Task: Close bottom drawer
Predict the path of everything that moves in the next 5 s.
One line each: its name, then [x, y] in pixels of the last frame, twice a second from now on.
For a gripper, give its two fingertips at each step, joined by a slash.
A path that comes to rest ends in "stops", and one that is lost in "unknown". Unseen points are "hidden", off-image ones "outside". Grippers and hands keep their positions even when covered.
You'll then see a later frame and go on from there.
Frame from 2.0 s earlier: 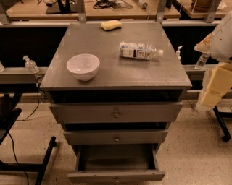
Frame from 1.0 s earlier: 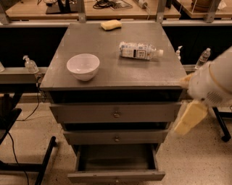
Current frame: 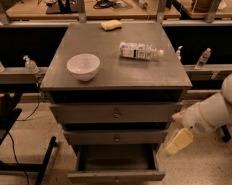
robot gripper: [172, 117]/[165, 154] [172, 142]/[168, 171] [166, 159]/[166, 179] [161, 170]/[164, 184] [159, 168]/[161, 184] [145, 161]/[145, 184] [139, 157]/[139, 184] [137, 159]/[136, 184] [134, 165]/[132, 184] [130, 170]/[127, 184] [126, 173]/[124, 179]

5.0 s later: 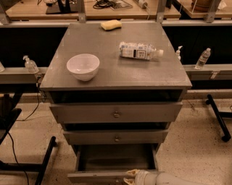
robot gripper: [126, 173]/[124, 179] [127, 171]/[125, 176] [130, 171]/[129, 174] [136, 169]/[134, 173] [139, 170]/[137, 173] [141, 171]/[139, 174] [143, 173]/[141, 176] [137, 178]/[136, 180] [132, 183]/[130, 184] [129, 178]/[127, 181] [126, 173]/[125, 176]

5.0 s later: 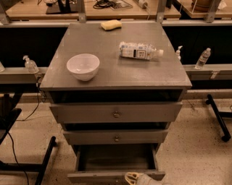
grey drawer with round knob: [116, 165] [116, 165] [116, 164] [116, 164] [116, 164] [116, 164] [116, 164] [116, 164] [116, 163] [116, 162] [116, 160]
robot gripper: [126, 173]/[125, 176] [126, 171]/[125, 174] [126, 169]/[124, 172] [127, 169]/[125, 172] [129, 168]/[127, 171] [127, 174]/[125, 177] [123, 177]/[122, 180] [123, 175]/[122, 178] [123, 173]/[122, 176] [124, 171]/[123, 174] [125, 168]/[124, 170]

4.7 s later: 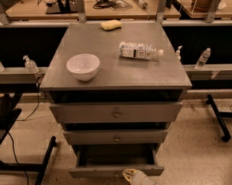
grey drawer with round knob: [116, 162] [116, 160] [116, 158] [116, 158] [116, 158] stops
robot gripper: [124, 170]/[123, 173] [125, 166]/[124, 169] [124, 164]/[123, 167] [125, 166]/[124, 169] [125, 167]/[124, 169] [125, 165]/[123, 168] [124, 164]/[123, 167] [124, 164]/[123, 167] [125, 166]/[124, 169] [125, 169]/[124, 171] [123, 165]/[122, 168]

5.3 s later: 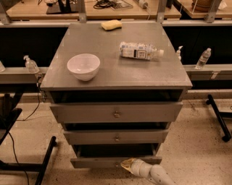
grey drawer with round knob: [116, 155] [116, 155] [116, 154] [116, 153] [116, 153] [116, 153] [116, 153] [116, 153] [116, 152] stops
robot gripper: [121, 162]/[121, 164] [122, 161]/[121, 163] [122, 159]/[121, 161] [123, 158]/[122, 161] [125, 159]/[124, 161] [124, 160]/[123, 163] [123, 162]/[122, 165] [120, 160]/[119, 162] [117, 159]/[116, 160] [117, 157]/[117, 159] [118, 156]/[117, 158]

